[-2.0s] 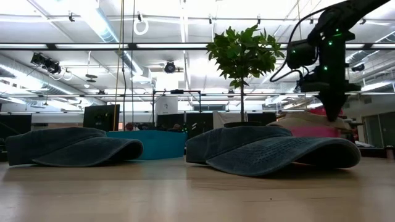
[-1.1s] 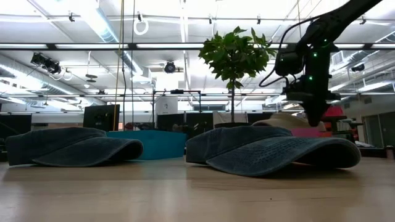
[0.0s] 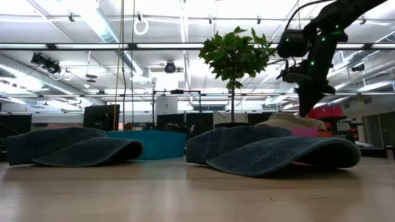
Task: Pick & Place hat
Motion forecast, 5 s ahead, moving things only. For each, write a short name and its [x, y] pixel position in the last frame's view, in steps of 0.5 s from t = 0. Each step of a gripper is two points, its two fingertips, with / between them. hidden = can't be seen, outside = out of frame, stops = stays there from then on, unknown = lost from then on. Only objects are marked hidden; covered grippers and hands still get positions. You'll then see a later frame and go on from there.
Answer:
beige visor: [288, 132] [294, 132] [299, 132] stops
pink plastic bin: [279, 142] [290, 143] [299, 143] stops
robot's right gripper: [301, 116]/[301, 116] [310, 130]/[310, 130] [323, 122]/[323, 122] [282, 73]/[282, 73] [275, 42]/[276, 42] [285, 25]/[285, 26] [309, 20]/[309, 20] [319, 46]/[319, 46] outside [343, 50]/[342, 50] [347, 42]/[336, 48]

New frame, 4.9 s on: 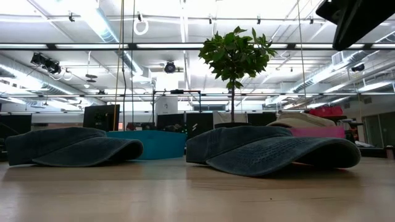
dark blue denim visor: [272, 150] [272, 150] [271, 150] [249, 149] [229, 149] [208, 130] [188, 92] [188, 42] [196, 9] hidden hidden
robot's right gripper: [345, 46]/[339, 49] [380, 58]/[335, 72] [362, 139]/[324, 125] [317, 173]/[299, 151] [275, 150]/[270, 135] [235, 128]/[235, 128] [221, 29]/[221, 29] outside outside outside outside

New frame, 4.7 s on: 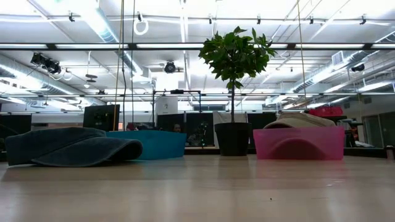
dark blue denim visor: hidden hidden hidden hidden hidden hidden hidden [172, 10] [148, 28] [138, 48] [147, 72]
robot's left gripper: outside outside outside outside outside outside outside outside outside [158, 24]/[158, 24] [163, 47]/[163, 47]

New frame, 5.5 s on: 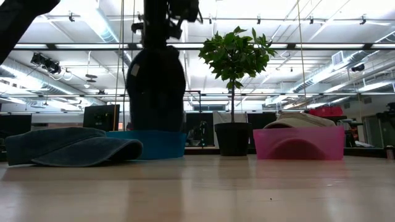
dark blue denim visor: [156, 96] [133, 104] [132, 104] [138, 108] [148, 113] [146, 117] [134, 119] [139, 120] [143, 122] [146, 126] [146, 126]
robot's left gripper: [153, 68]/[153, 68] [130, 76]/[130, 76] [123, 78]/[123, 79] [131, 90]/[132, 91] [161, 97]/[161, 97] [148, 102]/[148, 102] [132, 103]/[132, 103] [140, 104]/[145, 106] [146, 99]/[161, 102] [165, 87]/[179, 87] [171, 90]/[171, 90]

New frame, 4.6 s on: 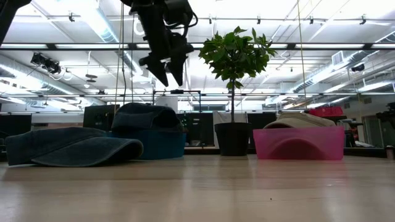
dark blue denim visor: [146, 126] [146, 126] [144, 128] [141, 128] [141, 128] [141, 129] [147, 134] [145, 135] [140, 136] stops
robot's left gripper: [168, 88]/[181, 86] [169, 96]/[170, 96] [148, 119]/[148, 119] [165, 116]/[165, 116] [168, 95]/[168, 95] [122, 115]/[122, 115] [150, 122]/[150, 122] [130, 123]/[130, 123] [120, 129]/[120, 129] [147, 107]/[147, 107] [150, 126]/[150, 126]

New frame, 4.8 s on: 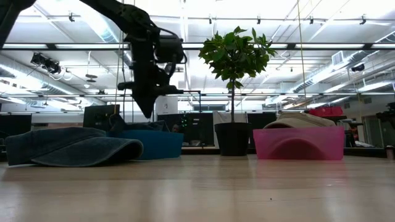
robot's left gripper: [149, 119]/[149, 119] [157, 130]/[157, 130] [159, 146]/[159, 146] [144, 116]/[144, 116] [136, 140]/[136, 140] [138, 141]/[139, 141] [165, 105]/[165, 105] [177, 74]/[177, 74] [184, 21]/[184, 21] outside [190, 17]/[203, 2]

